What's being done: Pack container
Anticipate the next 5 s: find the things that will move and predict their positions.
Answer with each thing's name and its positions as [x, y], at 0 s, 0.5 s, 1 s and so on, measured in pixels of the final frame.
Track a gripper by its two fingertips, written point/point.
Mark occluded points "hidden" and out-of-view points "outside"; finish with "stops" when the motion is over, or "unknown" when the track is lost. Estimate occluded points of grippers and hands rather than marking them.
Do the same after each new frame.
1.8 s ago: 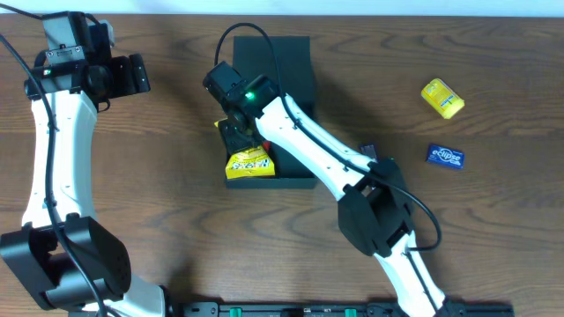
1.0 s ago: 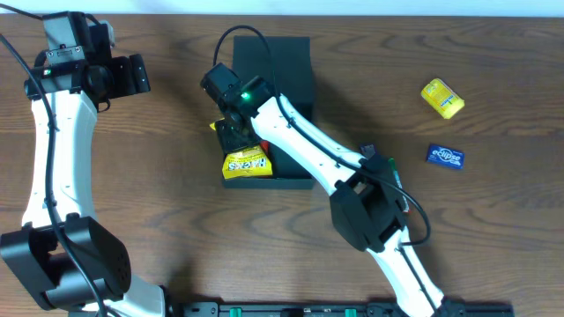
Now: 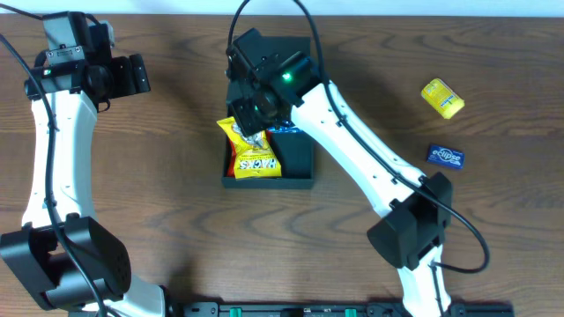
left gripper: [144, 62]/[148, 86] [154, 69]/[157, 88] [164, 77]/[166, 89] [171, 85]/[171, 91] [165, 93]/[165, 98] [166, 101]/[166, 106] [169, 109]/[169, 113] [172, 116]/[172, 121] [189, 133]/[189, 137] [207, 150]/[207, 154] [219, 155]/[219, 159]
right gripper: [244, 135]/[263, 129] [243, 145]/[257, 140] [241, 155]/[251, 152] [239, 160]/[245, 157] [237, 139]/[244, 136] [241, 128]/[247, 125] [246, 119]/[252, 116] [251, 110]/[257, 107] [282, 117]/[287, 117] [312, 124]/[317, 126] [316, 121]/[320, 123]

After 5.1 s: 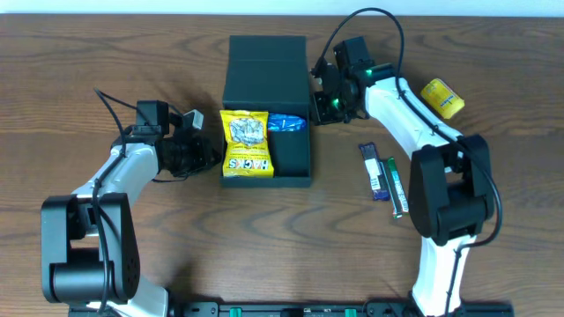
left gripper: [220, 155]/[220, 159] [218, 153]/[218, 158] [209, 144]/[209, 148] [192, 143]/[193, 147] stops
right gripper: [316, 121]/[320, 122] [320, 115]/[324, 117] [284, 119]/[289, 117] [251, 143]/[256, 140] [243, 150]/[248, 147] [246, 143]/[252, 141] [252, 157]/[257, 154] [250, 161]/[256, 158] [240, 146]/[245, 144] [240, 140]/[245, 137] [241, 124]/[246, 122]

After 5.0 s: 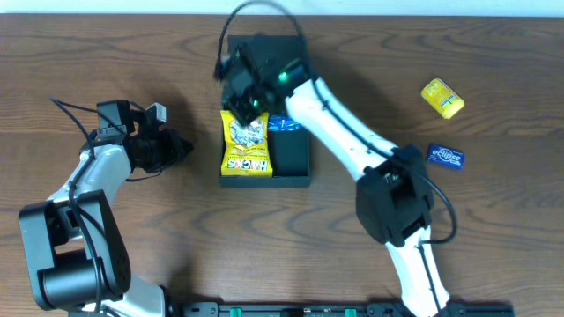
small yellow bottle: [442, 99] [442, 99] [442, 99] [442, 99] [442, 99] [441, 100] [436, 97] [415, 81] [394, 65] [328, 81] [285, 117]
right gripper: [241, 124]/[246, 122] [380, 61]/[388, 60] [403, 73]/[415, 78] [427, 85]/[441, 96] [431, 93]/[447, 98] [429, 101]/[448, 96] [424, 104]/[445, 91] [403, 89]/[425, 76] [381, 74]/[405, 60] [317, 88]/[343, 78] [271, 117]/[300, 111]

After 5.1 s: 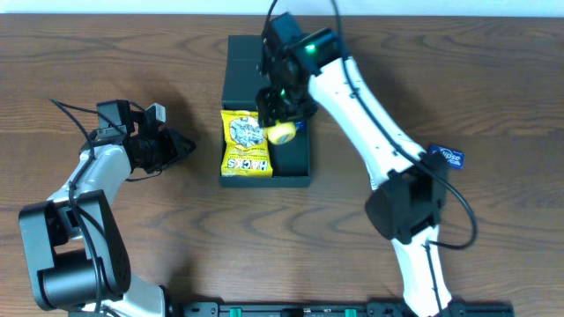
small yellow bottle: [279, 124] [288, 142] [289, 147] [285, 151] [284, 155] stops
right gripper: [264, 123]/[293, 118] [272, 140]/[303, 136] [274, 143]/[305, 140] [269, 145]/[300, 143] [266, 145]/[305, 143] [279, 150]/[290, 149] [284, 158]/[292, 157] [282, 160]/[290, 158] [293, 141]/[301, 140] [352, 94]/[363, 96] [413, 111]/[426, 128]

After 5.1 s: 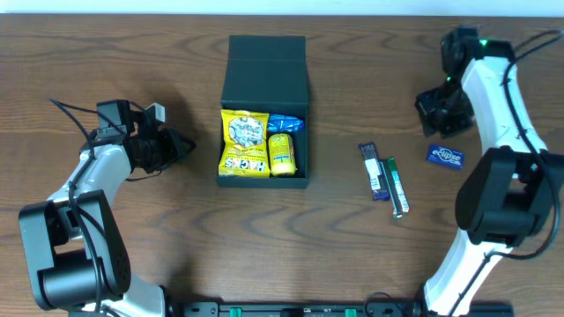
blue Eclipse mint tin: [445, 156] [445, 156] [445, 155] [444, 154] [439, 146] [434, 137] [381, 119] [314, 127] [297, 148] [296, 158] [297, 160]
right gripper: [425, 114]/[438, 135] [428, 111]/[449, 142] [436, 138]/[452, 165] [438, 141]/[448, 165] [434, 134]/[444, 156] [429, 124]/[440, 145] [376, 111]/[391, 121] [307, 128]/[325, 124] [288, 146]/[308, 143] [293, 144]/[316, 142] [313, 128]/[336, 127]

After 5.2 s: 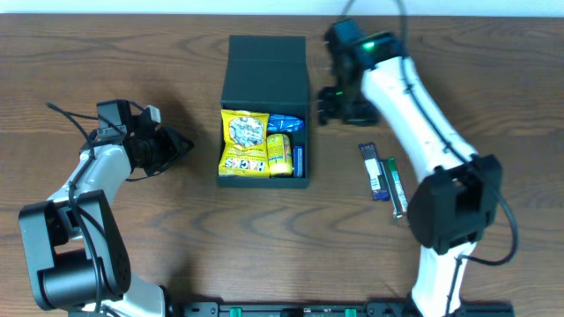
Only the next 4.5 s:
dark blue and white snack bar: [374, 172] [374, 172] [374, 172] [374, 172] [373, 171] [371, 171] [371, 171] [369, 138] [311, 141] [289, 145]
right gripper: [321, 122]/[344, 121] [369, 146]/[398, 146] [366, 165]/[390, 161] [359, 162]/[384, 158] [359, 160]/[379, 156] [361, 159]/[375, 156] [361, 159]/[375, 156] [360, 125]/[373, 122] [301, 126]/[315, 122] [280, 130]/[294, 127]

